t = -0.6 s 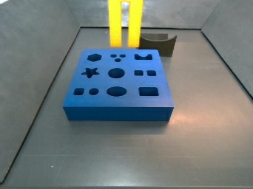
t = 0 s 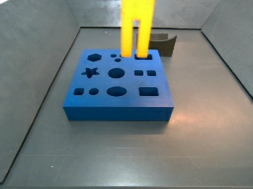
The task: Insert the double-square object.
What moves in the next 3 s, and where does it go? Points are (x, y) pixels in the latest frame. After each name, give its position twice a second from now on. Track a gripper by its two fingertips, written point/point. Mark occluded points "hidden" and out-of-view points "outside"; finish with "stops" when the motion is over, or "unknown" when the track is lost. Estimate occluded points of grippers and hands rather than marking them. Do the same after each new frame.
yellow double-square peg: (137, 13) (146, 23) (155, 32) (155, 37) (150, 41) (150, 49) (147, 62)
gripper: outside (163, 11)/(143, 10) (172, 18)/(153, 17) (167, 24)/(148, 24) (161, 25)/(143, 25) (160, 33)/(143, 33) (157, 50)/(141, 49)

